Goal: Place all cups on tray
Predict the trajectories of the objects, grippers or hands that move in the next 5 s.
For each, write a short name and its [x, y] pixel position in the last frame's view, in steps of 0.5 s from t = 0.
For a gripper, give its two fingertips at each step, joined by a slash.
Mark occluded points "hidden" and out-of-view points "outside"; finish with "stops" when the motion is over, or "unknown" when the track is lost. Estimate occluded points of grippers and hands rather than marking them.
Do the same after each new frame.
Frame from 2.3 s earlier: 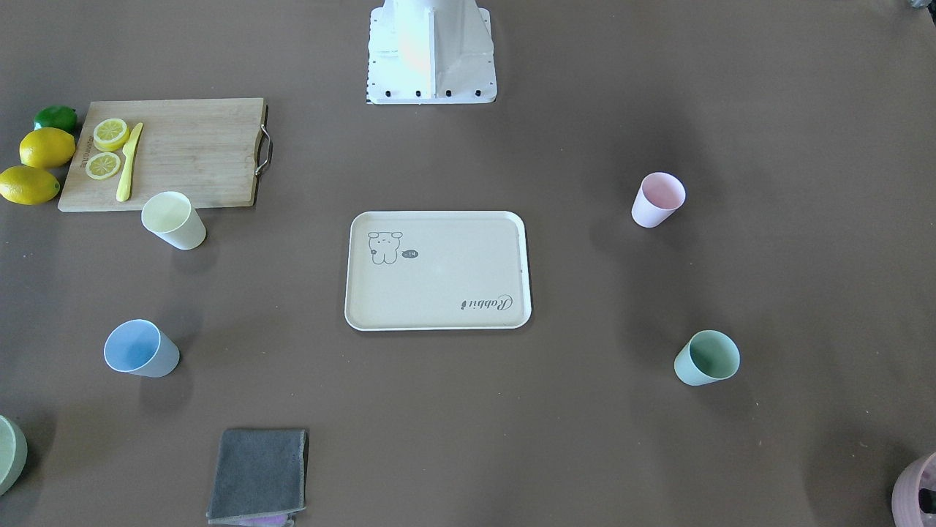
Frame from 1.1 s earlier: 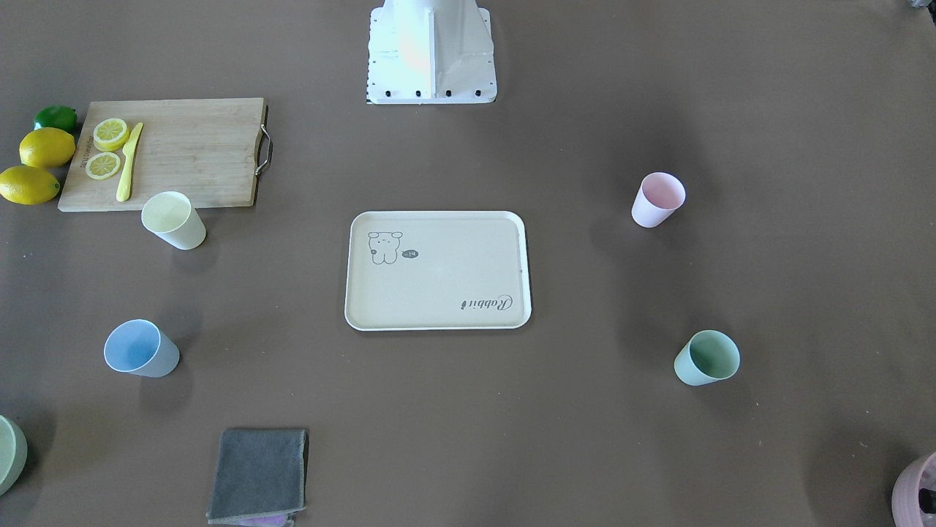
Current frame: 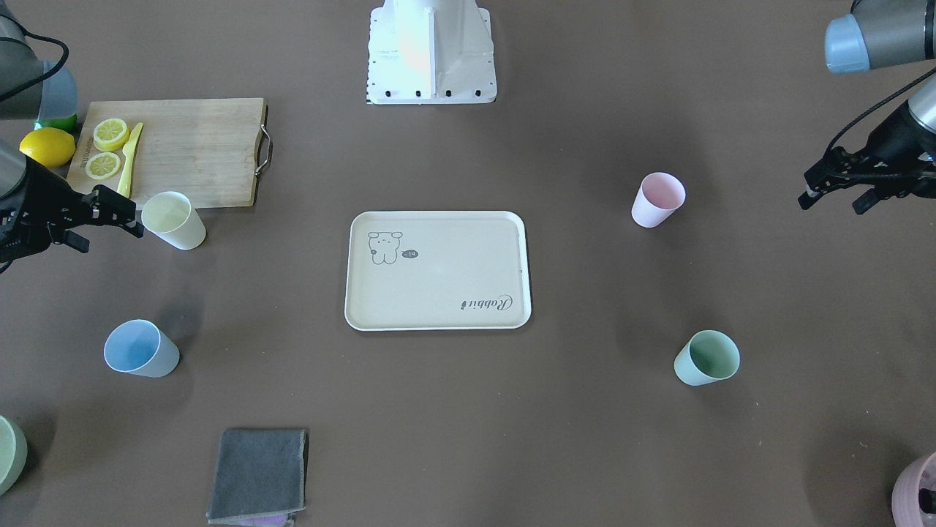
pale yellow cup: [174, 220] [174, 220] [175, 220] [245, 224] [315, 227] [354, 226] [382, 222] stops
pink cup: [658, 199] [658, 199] [658, 199] [658, 199] [658, 199] [624, 202] [580, 207] [550, 218] [519, 229] [489, 240] [487, 240]
robot's left gripper: [855, 212]/[804, 207] [830, 211]/[780, 207] [806, 209]/[759, 206] [744, 205]/[703, 202] [706, 198]/[670, 194] [667, 199]/[652, 197] [598, 209]/[596, 209] [534, 231]/[533, 231] [505, 234]/[503, 234] [559, 247]/[514, 247] [687, 279]/[627, 275]
robot's right gripper: [139, 234]/[89, 248] [162, 221]/[115, 236] [169, 221]/[141, 230] [203, 235]/[201, 235] [290, 235]/[289, 235] [346, 227]/[345, 227] [367, 225]/[352, 228] [331, 236]/[279, 244] [218, 278]/[159, 288] [145, 317]/[84, 326] [126, 330]/[81, 334]

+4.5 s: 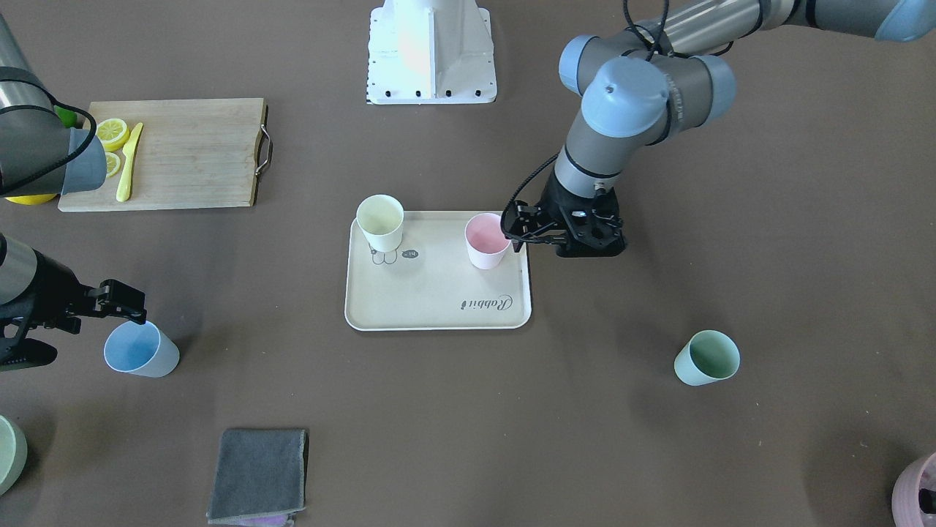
blue cup: [140, 348] [142, 347] [146, 346] [170, 342] [266, 321] [341, 298] [376, 280] stops
green cup: [706, 359] [706, 359] [706, 359] [706, 359] [706, 359] [706, 359] [702, 357] [691, 352] [631, 333] [568, 314] [504, 295]
robot's left gripper: [566, 248]/[519, 248] [691, 281]/[631, 276] [724, 292]/[662, 287] [787, 302]/[724, 295] [793, 320]/[731, 315] [780, 345]/[723, 341] [765, 361]/[723, 358] [714, 352]/[711, 352] [647, 342]/[645, 342] [543, 300]/[541, 300] [510, 282]/[507, 283]
robot's right gripper: [143, 318]/[82, 327] [125, 330]/[82, 335] [120, 339]/[101, 341] [143, 345]/[141, 345] [237, 328]/[235, 328] [325, 295]/[324, 295] [358, 274]/[357, 275] [366, 255]/[348, 256] [350, 248]/[291, 251] [281, 269]/[219, 274] [192, 272]/[128, 277]

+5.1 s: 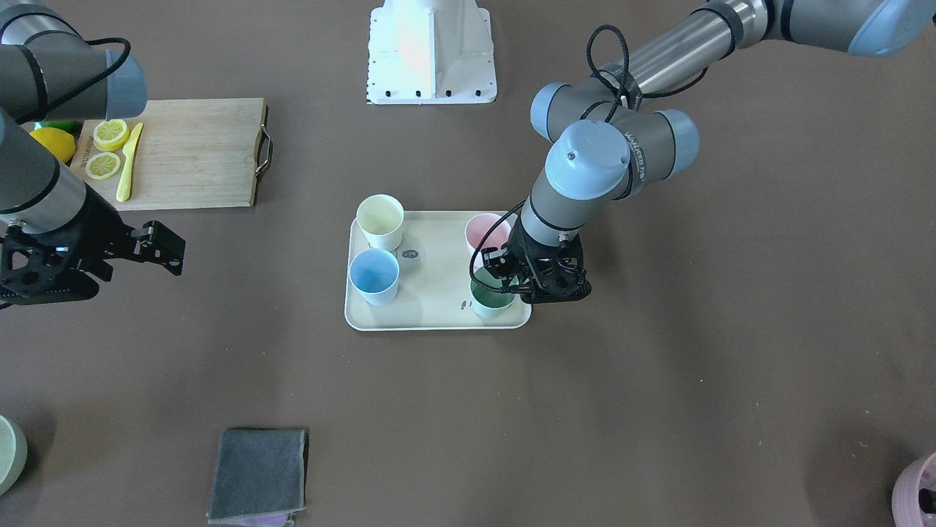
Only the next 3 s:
robot's left gripper: [513, 282]/[506, 283] [616, 282]/[566, 281] [792, 268]/[732, 260] outside/[878, 229] outside/[928, 210] stops
robot's right gripper: [178, 270]/[113, 276] [117, 262]/[50, 269] [63, 255]/outside [26, 243]/outside outside outside outside

